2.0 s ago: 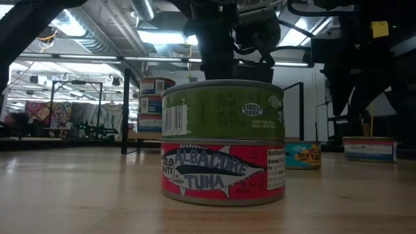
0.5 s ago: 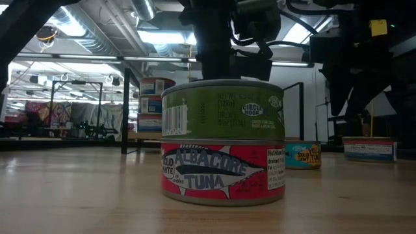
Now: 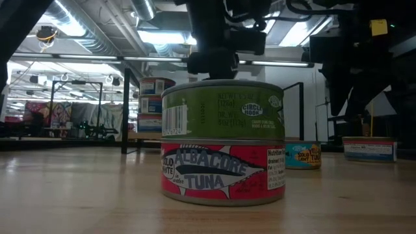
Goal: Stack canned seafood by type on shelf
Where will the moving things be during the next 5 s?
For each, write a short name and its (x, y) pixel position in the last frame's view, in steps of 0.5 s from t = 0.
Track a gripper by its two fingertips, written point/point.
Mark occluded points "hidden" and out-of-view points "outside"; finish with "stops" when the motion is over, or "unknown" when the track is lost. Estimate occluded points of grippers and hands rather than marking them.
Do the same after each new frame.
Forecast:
robot's left gripper: (231, 111)/(231, 111) (221, 82)/(221, 82) (201, 89)/(201, 89) (194, 98)/(194, 98) (194, 98)/(194, 98) (195, 101)/(195, 102) (200, 90)/(199, 91) (183, 60)/(182, 60) (179, 33)/(179, 33) (184, 18)/(184, 18) (185, 16)/(185, 16)
robot's right gripper: (351, 113)/(339, 108) (350, 112)/(338, 108) (350, 112)/(338, 108) (350, 112)/(338, 108) (350, 112)/(338, 108) (350, 112)/(338, 108) (350, 112)/(338, 108) (346, 113)/(329, 107) (332, 121)/(306, 112) (325, 138)/(300, 128) (331, 147)/(304, 137)

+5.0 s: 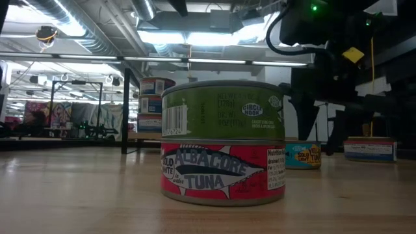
robot's right gripper: (331, 147)/(304, 137) (322, 144)/(310, 139) (317, 141)/(314, 140) (315, 141)/(315, 140) (301, 130)/(301, 130) (293, 114)/(293, 114) (288, 104)/(288, 104) (283, 111)/(283, 111) (281, 112)/(281, 112) (281, 113)/(280, 112) (280, 113)/(271, 110)

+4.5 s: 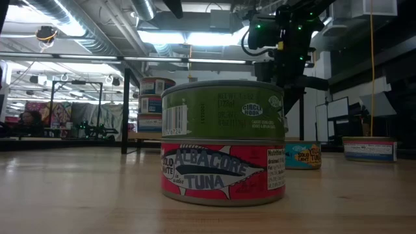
robot's left gripper: (181, 18)/(181, 18) (185, 16)/(185, 16) (183, 11)/(183, 11) (181, 44)/(180, 44) (186, 74)/(180, 70) (184, 115)/(166, 112) (196, 128)/(183, 127) (186, 146)/(173, 146) (203, 144)/(192, 147) (201, 145)/(198, 146) (199, 144)/(199, 144)
robot's right gripper: (281, 113)/(280, 112) (280, 113)/(271, 110) (280, 113)/(271, 110) (281, 113)/(272, 110) (282, 114)/(273, 110) (284, 114)/(275, 111) stops

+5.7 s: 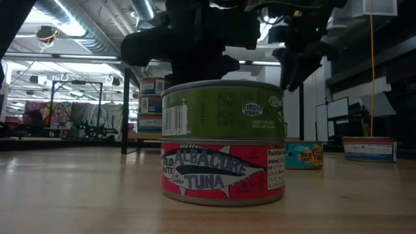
robot's left gripper: (205, 124)/(205, 124) (208, 116)/(208, 116) (209, 115)/(209, 115) (210, 115)/(210, 115) (210, 115)/(210, 115) (212, 114)/(212, 114) (212, 115)/(212, 115) (213, 114)/(213, 114) (218, 114)/(218, 114) (225, 114)/(225, 114) (226, 115)/(226, 115)
robot's right gripper: (291, 85)/(283, 84) (306, 66)/(293, 74) (333, 57)/(310, 67) (313, 61)/(293, 69) (314, 100)/(283, 105) (290, 108)/(267, 103) (320, 111)/(294, 103) (314, 88)/(297, 79) (277, 103)/(264, 85) (262, 110)/(253, 92) (257, 114)/(249, 96)

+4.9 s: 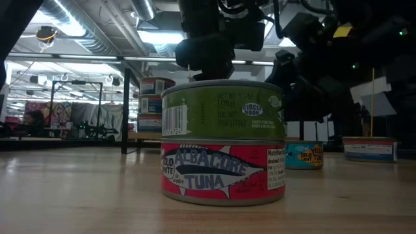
teal yellowfin tuna can: (298, 155) (296, 155) (288, 154) stops
robot's left gripper: (227, 115)/(227, 115) (227, 115)/(227, 115) (227, 115)/(227, 115) (227, 115)/(227, 115) (226, 115)/(225, 116) (215, 106)/(207, 112) (197, 76)/(194, 76) (204, 75)/(202, 76) (216, 78)/(215, 77) (229, 114)/(226, 116) (238, 131)/(235, 135)
robot's right gripper: (258, 111)/(250, 94) (244, 126)/(238, 103) (242, 131)/(238, 117) (242, 131)/(238, 119) (242, 131)/(238, 119) (240, 128)/(236, 117) (235, 123)/(231, 112) (235, 123)/(232, 113) (241, 107)/(237, 99) (274, 123)/(264, 116) (272, 122)/(263, 115)

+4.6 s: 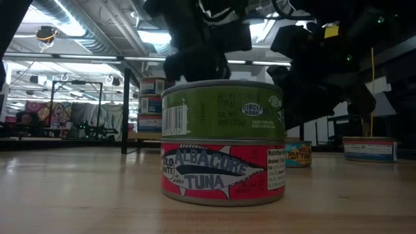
teal yellowfin tuna can: (288, 154) (288, 154) (288, 154) (288, 154) (288, 154) (294, 155) (301, 155) (308, 155) (311, 155) stops
robot's left gripper: (231, 119)/(228, 121) (237, 137)/(234, 142) (232, 144)/(230, 148) (231, 146)/(231, 146) (230, 138)/(230, 138) (235, 121)/(235, 121) (243, 107)/(243, 107) (247, 102)/(247, 101) (207, 51)/(207, 44) (183, 11)/(183, 6) (183, 12)/(183, 7)
robot's right gripper: (273, 123)/(264, 116) (272, 122)/(262, 115) (272, 122)/(263, 115) (272, 122)/(262, 115) (267, 115)/(251, 104) (256, 126)/(240, 108) (254, 128)/(240, 108) (250, 122)/(244, 114) (223, 85)/(219, 76) (208, 77)/(206, 69) (204, 80)/(202, 72)

